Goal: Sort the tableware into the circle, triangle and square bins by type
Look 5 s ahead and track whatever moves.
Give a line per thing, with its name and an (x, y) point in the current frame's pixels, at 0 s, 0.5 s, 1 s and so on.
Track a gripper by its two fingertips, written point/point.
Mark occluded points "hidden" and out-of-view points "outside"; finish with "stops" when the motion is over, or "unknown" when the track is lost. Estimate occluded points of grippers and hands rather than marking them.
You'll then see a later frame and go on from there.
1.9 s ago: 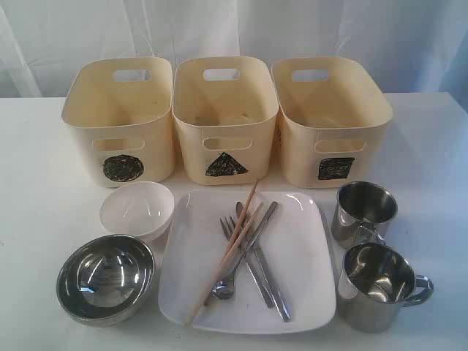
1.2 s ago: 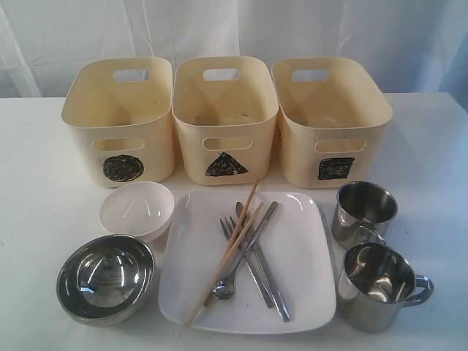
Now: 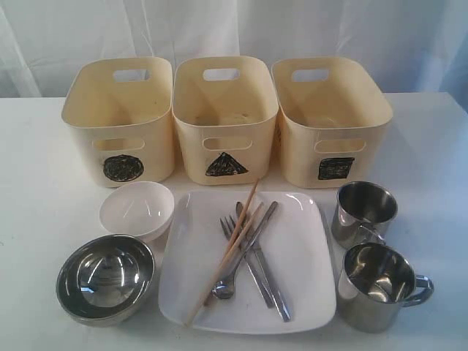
steel bowl: (106, 280) (106, 280) (106, 280) (106, 280) (106, 280) (107, 279) (110, 278) (113, 265) (119, 149) (112, 65) (127, 93)
robot's left gripper: outside outside (6, 157)/(10, 157) (38, 197)/(48, 196) (60, 226)/(95, 219) (70, 254)/(101, 248) (83, 256)/(91, 255) (88, 263)/(95, 261) (84, 120)/(91, 118) (77, 36)/(85, 35) (106, 79)/(113, 78)

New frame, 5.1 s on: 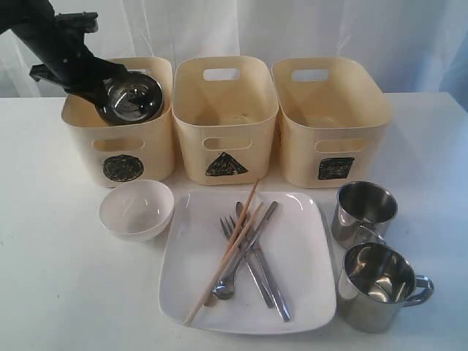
steel bowl: (129, 99) (128, 105) (127, 127) (125, 130) (129, 131) (129, 132) (129, 132) (129, 132) hidden (129, 132) (129, 132)
white bowl: (136, 210) (136, 210) (136, 210) (136, 210) (136, 210) (138, 210) (140, 211) (140, 219) (129, 140) (107, 39) (125, 74)
robot's left gripper: (108, 87)/(114, 86) (105, 95)/(112, 94) (103, 97)/(122, 93) (81, 41)/(102, 37) (82, 130)/(106, 123) (91, 186)/(119, 176) (107, 200)/(130, 190) (121, 210)/(126, 208) (104, 124)/(109, 121) (81, 30)/(86, 27) (107, 71)/(112, 68)

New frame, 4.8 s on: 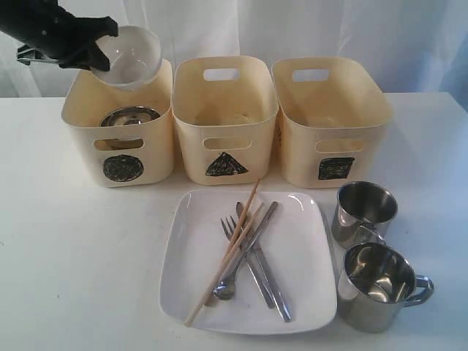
white bowl: (126, 59) (123, 97) (125, 113) (126, 121) (126, 122) (126, 122) hidden (126, 122) hidden hidden hidden
robot's left gripper: (103, 52)/(108, 49) (104, 88)/(109, 86) (102, 80)/(110, 77) (97, 83)/(115, 76) (81, 18)/(83, 17) (134, 87)/(136, 87) (191, 166)/(193, 166) (214, 227)/(233, 229) (211, 248)/(231, 252) (213, 258)/(232, 268) (205, 263)/(225, 273)

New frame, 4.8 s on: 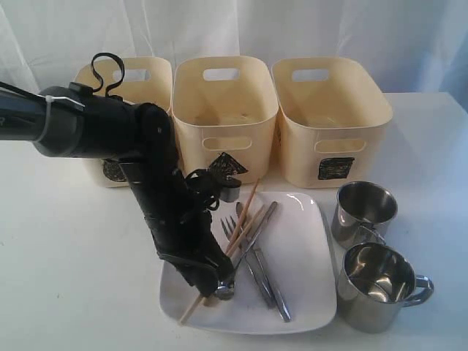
wooden chopstick: (222, 264) (225, 253) (228, 243) (254, 173) (248, 89) (219, 78) (233, 137) stops
steel spoon: (240, 258) (245, 265) (250, 272) stops
cream bin with square mark: (331, 121) (331, 121) (331, 121) (333, 113) (336, 108) stops
robot's left gripper: (210, 263)/(229, 272) (202, 262)/(215, 269) (208, 256)/(216, 260) (242, 184)/(250, 187) (259, 98)/(267, 99) (208, 62)/(216, 61) (200, 85)/(224, 84) (198, 131)/(223, 132) (221, 198)/(245, 202) (213, 221)/(237, 227) (227, 219)/(251, 226)

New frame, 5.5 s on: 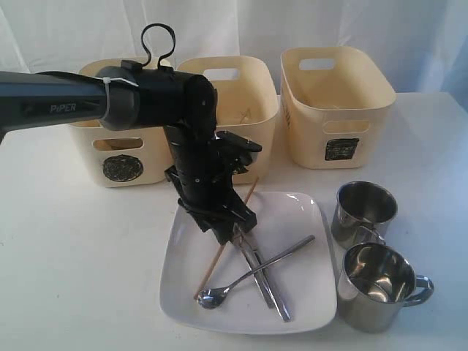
wooden chopstick: (227, 238) (227, 238) (226, 238) (225, 231) (237, 180) (264, 74) (257, 26) (240, 75) (231, 140) (231, 140) hidden
robot's left gripper: (222, 215)/(246, 225) (224, 216)/(249, 225) (223, 228)/(248, 237) (231, 231)/(239, 234) (240, 191)/(248, 193) (273, 58)/(282, 60) (251, 17)/(259, 20) (227, 46)/(245, 49) (233, 55)/(235, 56) (227, 149)/(229, 150) (238, 217)/(259, 230)

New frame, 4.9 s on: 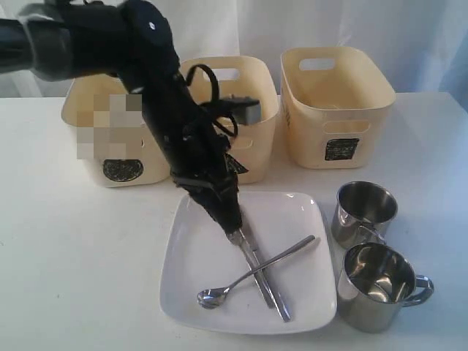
steel spoon: (251, 273) (251, 273) (252, 272) (255, 253) (266, 170) (240, 80) (221, 85) (220, 143) hidden hidden hidden
robot's left gripper: (235, 199)/(252, 208) (244, 256)/(263, 277) (249, 258)/(267, 280) (259, 261)/(263, 266) (258, 194)/(262, 199) (248, 19)/(255, 24) (217, 31)/(243, 44) (231, 38)/(233, 39) (264, 141)/(266, 143) (267, 158)/(271, 158) (242, 223)/(281, 221)

